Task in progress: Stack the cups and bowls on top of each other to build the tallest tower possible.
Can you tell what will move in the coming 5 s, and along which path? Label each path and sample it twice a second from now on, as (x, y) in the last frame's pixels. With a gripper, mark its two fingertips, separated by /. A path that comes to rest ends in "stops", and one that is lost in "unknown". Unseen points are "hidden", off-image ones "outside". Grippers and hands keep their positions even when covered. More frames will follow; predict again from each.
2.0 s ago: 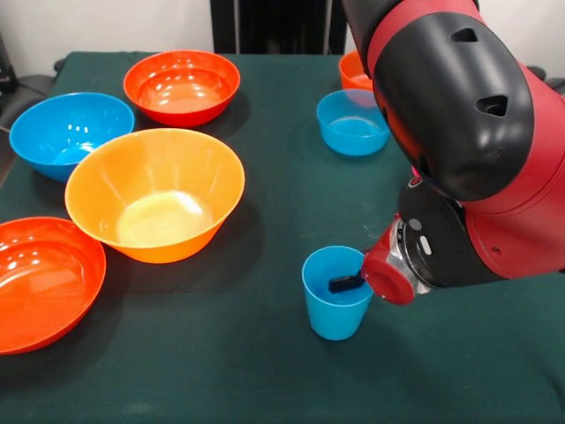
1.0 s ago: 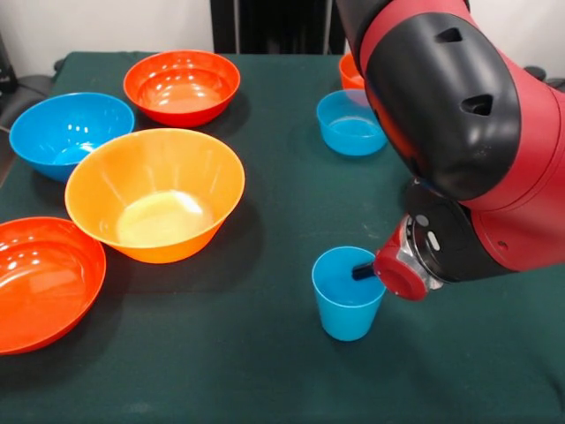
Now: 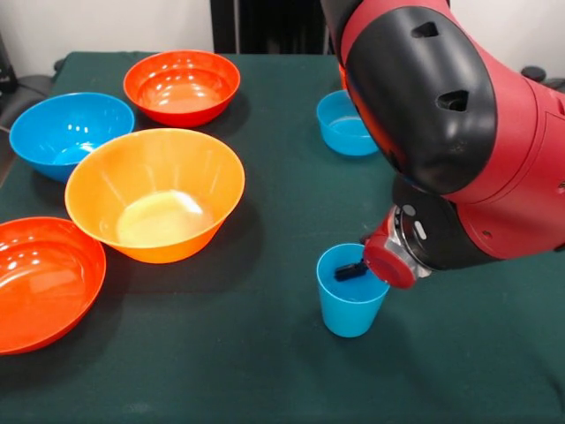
robot gripper: (336, 275)/(360, 242) (343, 275)/(366, 242) (362, 273)/(384, 240) (382, 270)/(403, 235) (398, 277)/(420, 241) (416, 286)/(435, 249) (434, 257)/(451, 219) (426, 168)/(446, 135) (412, 134)/(439, 102) (414, 137)/(436, 107) (412, 153)/(429, 127)

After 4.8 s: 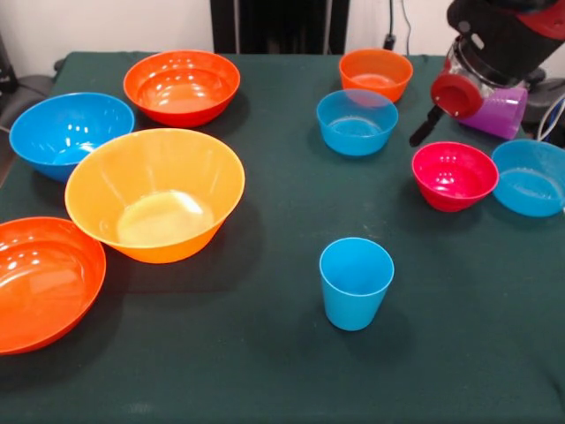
robot gripper: (412, 143)/(431, 116) (411, 169)/(427, 143) (407, 168)/(423, 145) (409, 165)/(423, 144) (416, 155)/(429, 131) (418, 149)/(431, 122) (422, 170)/(434, 139) (436, 231)/(446, 195) (434, 239)/(443, 204) (430, 233)/(441, 199) (436, 233)/(446, 197)

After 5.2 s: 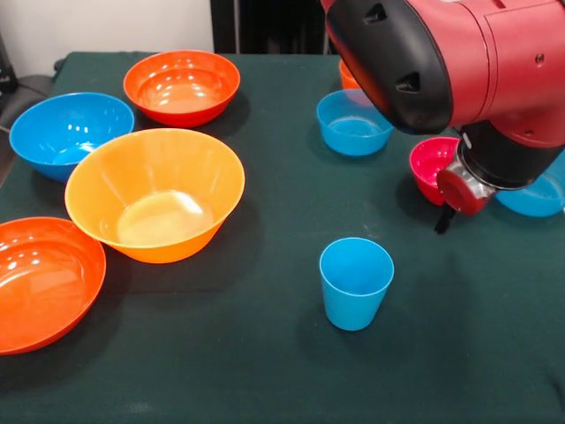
small pink bowl: (452, 171) (452, 171) (452, 171) (452, 171) (452, 171) (452, 171) (452, 171) (452, 171) (454, 172) (461, 176) (465, 179)
robot gripper: (440, 231)/(448, 195) (452, 202)/(461, 166) (442, 150)/(451, 120) (436, 143)/(445, 114) (443, 171)/(451, 140) (450, 189)/(457, 156) (449, 194)/(456, 162) (440, 210)/(447, 179) (435, 217)/(441, 189) (440, 205)/(443, 196) (444, 202)/(446, 193)

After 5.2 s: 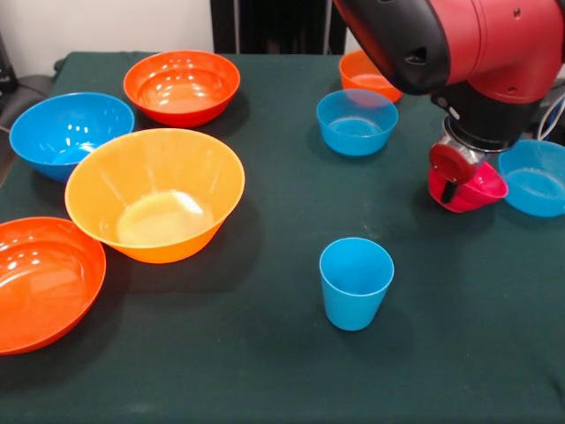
small pink bowl: (466, 180) (457, 155) (469, 161) (504, 154) (529, 144) (543, 144) (549, 157) hidden hidden hidden hidden
robot gripper: (445, 201)/(448, 192) (430, 171)/(433, 163) (436, 175)/(440, 167) (461, 171)/(467, 164) (482, 160)/(488, 154) (496, 155)/(501, 149) (514, 168)/(519, 162) (531, 169)/(536, 163) outside outside outside

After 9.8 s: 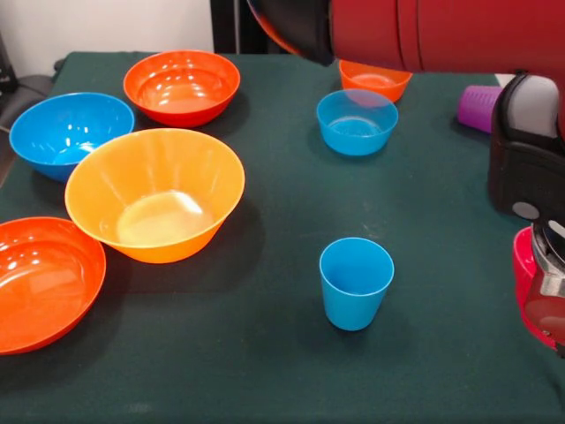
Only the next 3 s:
small pink bowl: (561, 289) (558, 291) (554, 290) (531, 293) (501, 297) (475, 299) (463, 299)
robot gripper: (562, 352)/(561, 340) (557, 354)/(556, 342) (550, 353)/(549, 340) (523, 356)/(523, 343) (485, 359)/(486, 347) (452, 360)/(455, 348) (439, 360)/(441, 347)

